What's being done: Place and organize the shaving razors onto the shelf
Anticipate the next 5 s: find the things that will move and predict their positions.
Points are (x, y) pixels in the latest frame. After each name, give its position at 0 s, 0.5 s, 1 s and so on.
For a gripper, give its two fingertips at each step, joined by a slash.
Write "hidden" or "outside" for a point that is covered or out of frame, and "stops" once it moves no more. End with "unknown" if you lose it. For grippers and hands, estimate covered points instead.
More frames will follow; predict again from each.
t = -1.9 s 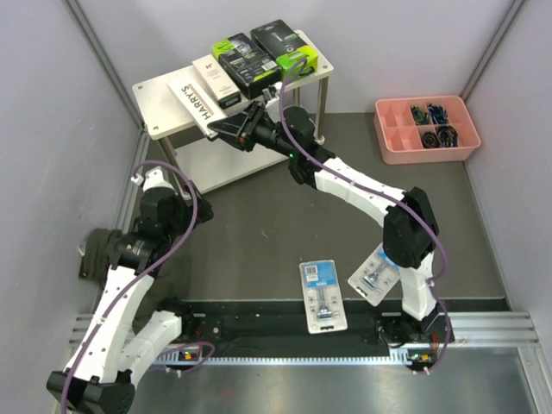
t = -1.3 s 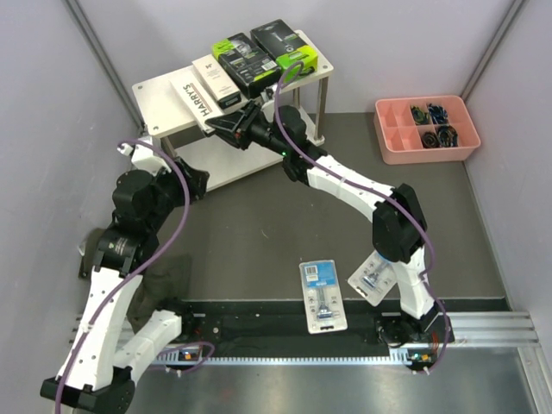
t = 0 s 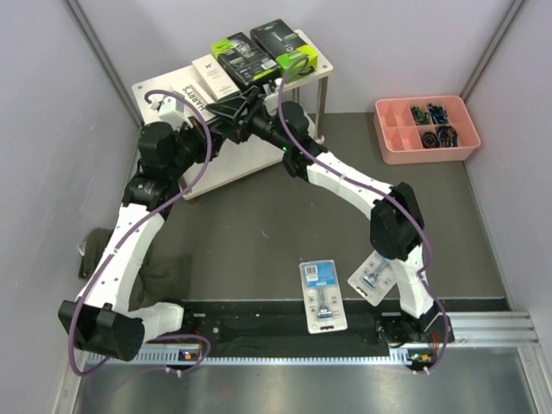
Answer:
robot's left gripper: (223, 136)/(223, 136) (215, 128)/(215, 128) (212, 124)/(212, 124) (213, 140)/(219, 138) (207, 172)/(227, 165) (220, 199)/(239, 192) (267, 234)/(291, 231) (298, 263)/(318, 264) (317, 285)/(332, 286) (317, 295)/(328, 296) (323, 295)/(323, 295)
robot's right gripper: (207, 108)/(210, 121) (209, 107)/(212, 120) (214, 116)/(216, 129) (225, 128)/(229, 141) (252, 168)/(260, 178) (283, 206)/(297, 213) (308, 234)/(324, 241) (333, 240)/(348, 251) (343, 244)/(357, 256) (344, 248)/(358, 260) (345, 249)/(359, 260)

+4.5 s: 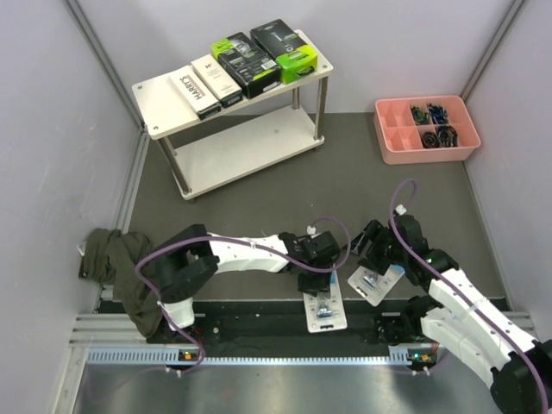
blue razor blister pack: (323, 296) (324, 295) (312, 273) (295, 243) (281, 220) (282, 217) (284, 218) (286, 220) (290, 223) (291, 224) (283, 207)
robot's left gripper: (317, 294)/(328, 295) (323, 295)/(323, 295) (316, 278)/(317, 278) (292, 244)/(294, 244) (276, 224)/(277, 222) (278, 219)/(279, 217) (282, 220)/(283, 218) (283, 221)/(283, 219) (282, 224)/(287, 205) (251, 210)/(270, 193) (212, 227)/(240, 215)
robot's right gripper: (344, 248)/(358, 260) (345, 249)/(359, 260) (345, 234)/(361, 244) (341, 223)/(357, 231) (308, 235)/(325, 237) (294, 233)/(310, 235) (292, 230)/(301, 232) (294, 232)/(295, 232) (296, 233)/(297, 233) (298, 235)/(299, 235) (292, 223)/(293, 223)

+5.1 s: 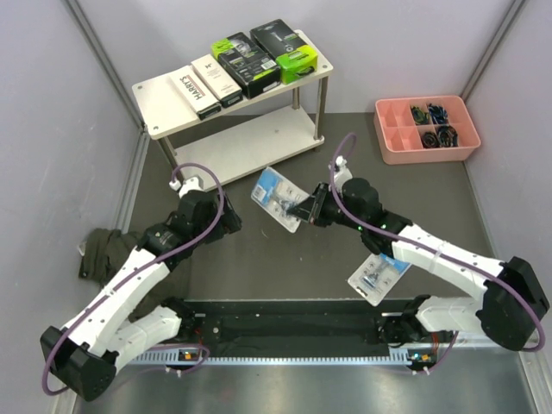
blue razor blister pack: (280, 199) (279, 168) (274, 132) (277, 131) (280, 133) (283, 134) stops
robot's left gripper: (210, 232)/(238, 220) (211, 235)/(239, 224) (212, 239)/(239, 229) (211, 241)/(239, 230) (211, 242)/(239, 231) (213, 244)/(241, 233) (216, 248)/(243, 238) (217, 250)/(244, 239) (228, 244)/(254, 235) (260, 227)/(284, 226) (322, 236)/(346, 245)
robot's right gripper: (290, 211)/(291, 211) (287, 177)/(288, 178) (280, 140)/(281, 140) (282, 135)/(282, 136) (286, 139)/(289, 148) (286, 134)/(297, 151) (293, 157)/(307, 174) (291, 137)/(306, 156) (301, 143)/(319, 159) (325, 163)/(344, 179) (370, 177)/(386, 197)

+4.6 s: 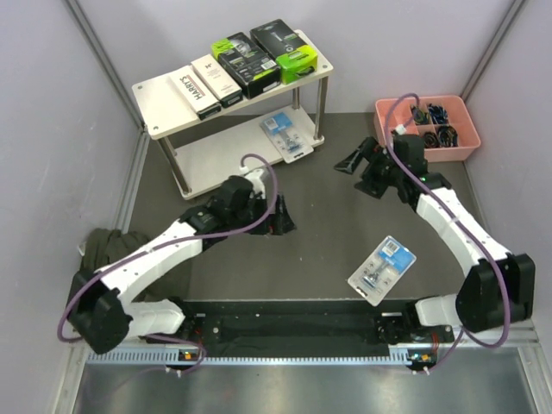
blue razor blister pack: (381, 270) (381, 270) (381, 270) (381, 270) (381, 270) (372, 268) (337, 252) (310, 234) (281, 219) (271, 214) (275, 219)
robot's left gripper: (270, 226)/(295, 227) (332, 240)/(355, 251) (365, 254)/(383, 269) (373, 258)/(388, 271) (379, 265)/(385, 270) (378, 266)/(380, 267) (335, 244)/(337, 245) (310, 229)/(312, 229) (278, 215)/(280, 214) (265, 211)/(266, 209) (270, 218)/(271, 215)
robot's right gripper: (336, 167)/(355, 184) (377, 182)/(393, 202) (387, 201)/(401, 222) (393, 201)/(407, 223) (396, 201)/(408, 223) (394, 203)/(407, 225) (374, 205)/(390, 223) (349, 213)/(368, 227) (327, 211)/(349, 219) (284, 231)/(307, 229) (278, 228)/(298, 228)

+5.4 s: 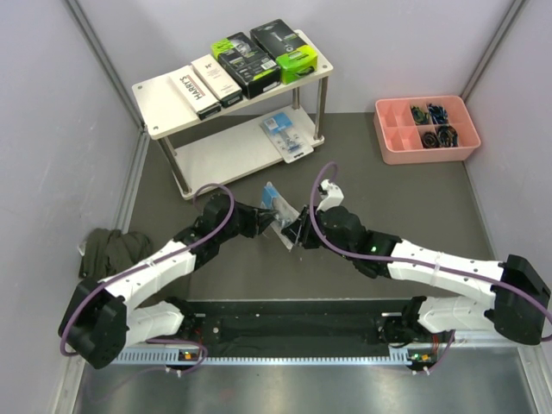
blue razor blister pack: (280, 216) (280, 217) (285, 220) (280, 215) (266, 201) (253, 171) (256, 157) (260, 157) (261, 158) (257, 153) (255, 150)
robot's left gripper: (275, 214)/(275, 212) (275, 216)/(275, 212) (258, 219)/(276, 200) (222, 227)/(249, 214) (212, 234)/(240, 223) (210, 236)/(238, 225) (208, 239)/(236, 228) stops
robot's right gripper: (283, 230)/(289, 230) (286, 230)/(286, 230) (290, 232)/(290, 232) (282, 231)/(282, 231) (271, 209)/(271, 209) (260, 180)/(260, 180) (261, 162)/(261, 162) (268, 165)/(268, 165) (268, 168)/(268, 169) (264, 161)/(264, 162) (264, 159)/(264, 160)

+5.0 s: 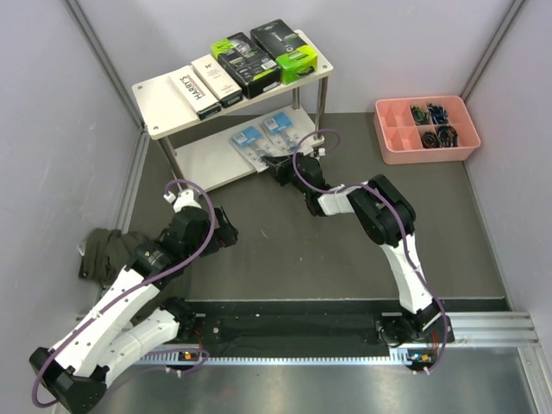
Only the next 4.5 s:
robot's right gripper: (264, 159)/(265, 161) (265, 161)/(266, 167) (264, 158)/(269, 177) (268, 162)/(273, 180) (272, 169)/(275, 182) (272, 171)/(273, 175) (267, 165)/(267, 167) (267, 168)/(267, 172) (270, 174)/(271, 179) (265, 170)/(266, 173)

